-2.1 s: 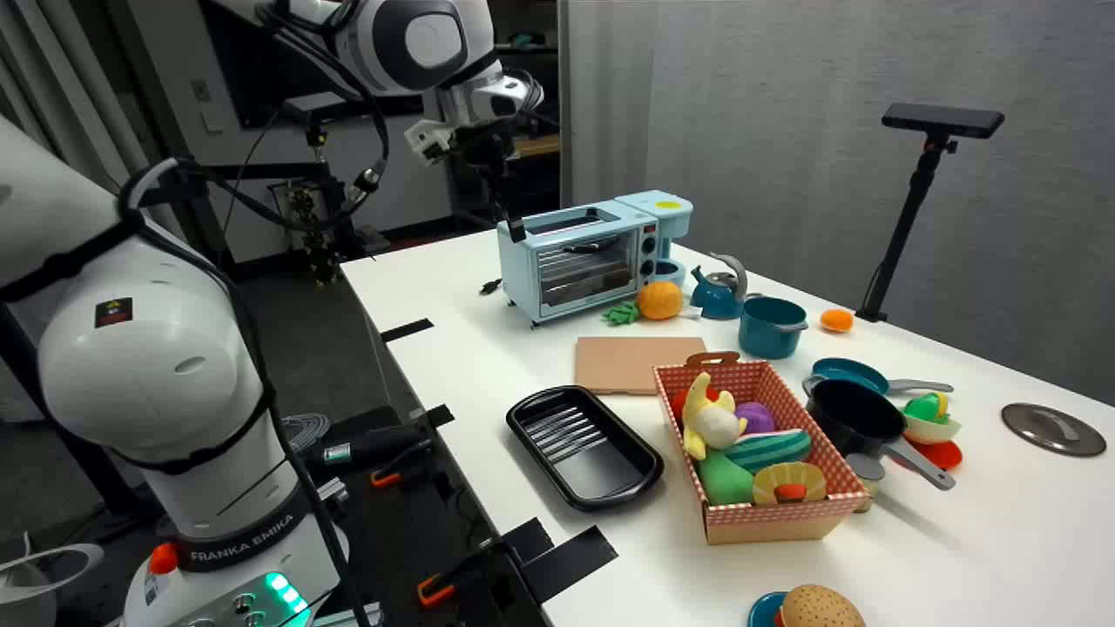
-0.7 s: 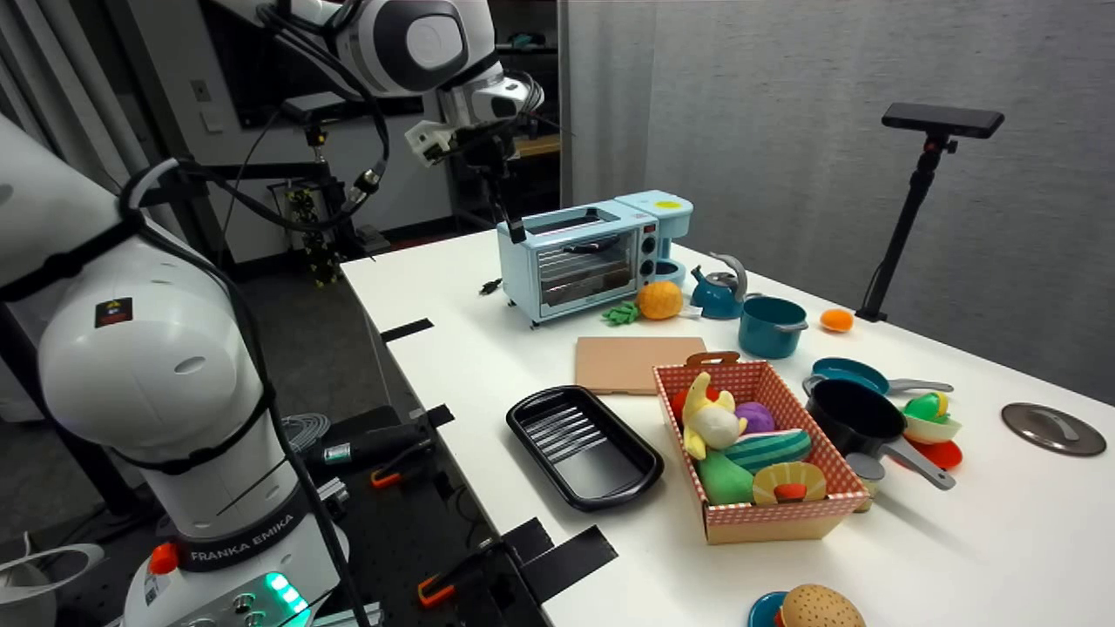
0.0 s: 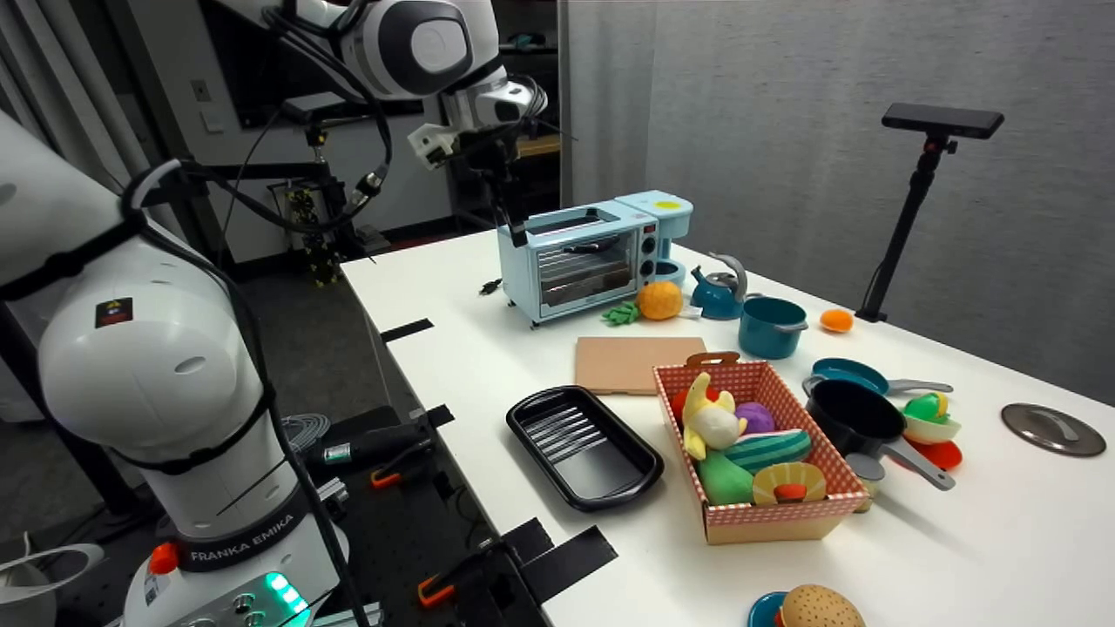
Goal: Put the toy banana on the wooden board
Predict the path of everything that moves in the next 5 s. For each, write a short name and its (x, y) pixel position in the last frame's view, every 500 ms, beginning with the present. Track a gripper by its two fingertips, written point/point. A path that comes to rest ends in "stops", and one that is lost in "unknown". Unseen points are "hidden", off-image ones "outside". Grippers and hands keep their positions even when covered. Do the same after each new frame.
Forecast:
gripper: (522, 242)/(505, 224) (527, 250)/(512, 231) (546, 263)/(533, 242) (560, 274)/(552, 251) (567, 287)/(566, 262) (583, 296)/(585, 269) (592, 299)/(597, 272) (609, 303)/(615, 274) (619, 307)/(628, 277) (639, 314)/(649, 281) (656, 327)/(670, 291)

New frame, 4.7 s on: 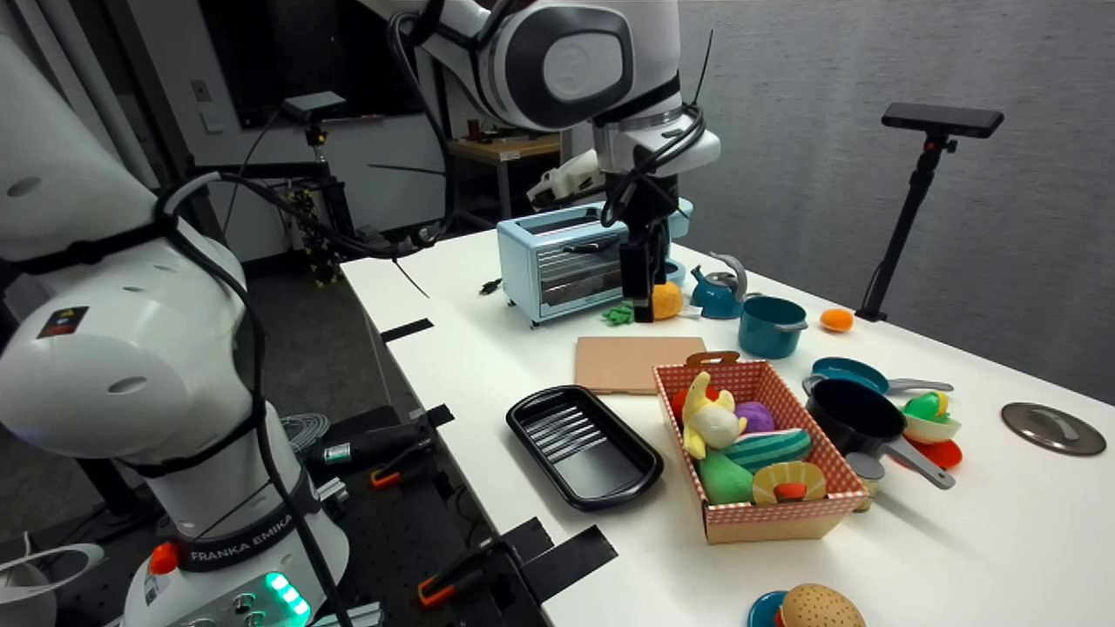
gripper: (647, 320)/(659, 285) (664, 333)/(679, 296) (681, 353)/(698, 314) (695, 371)/(711, 333) (701, 387)/(715, 350) (703, 397)/(715, 360) (701, 404)/(711, 369) (710, 404)/(718, 365) (715, 419)/(722, 379) (704, 429)/(710, 390) (696, 436)/(701, 398)

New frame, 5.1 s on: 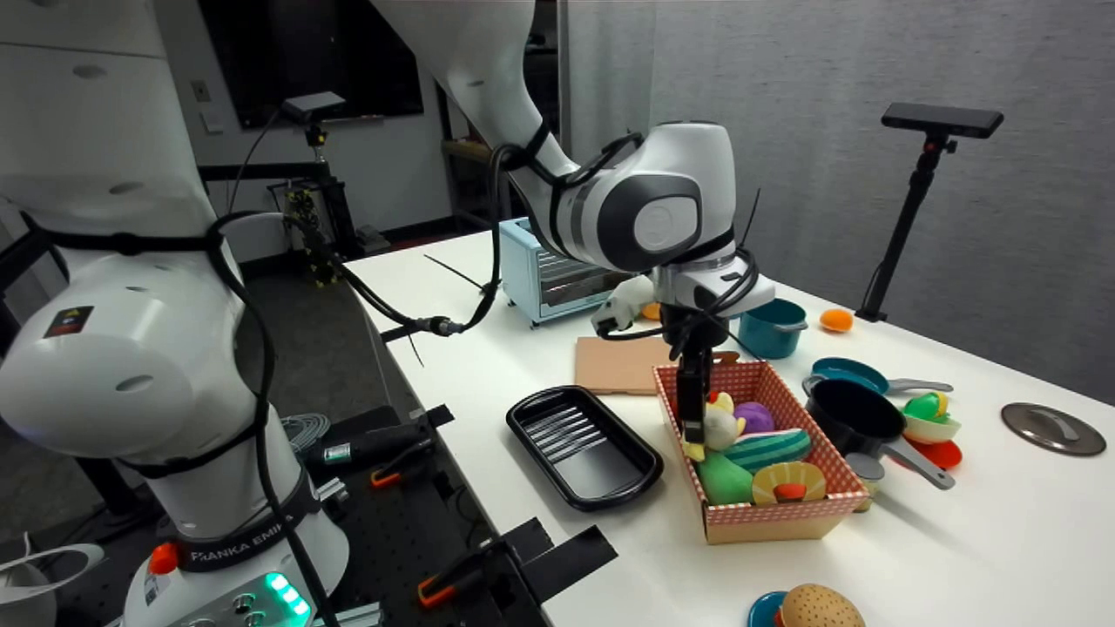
yellow plush toy banana: (711, 425) (727, 441) (708, 396) (685, 346) (659, 312) (622, 318) (607, 330) (622, 346) (634, 362) (642, 370) (643, 371)
gripper: (696, 438)/(701, 400) (719, 454)/(720, 434) (722, 433)/(722, 428) (702, 354)/(701, 351) (650, 308)/(648, 305) (596, 310)/(594, 308) (604, 330)/(603, 328) (619, 345)/(618, 343) (638, 360)/(629, 347) (646, 364)/(629, 342) (642, 362)/(625, 338)

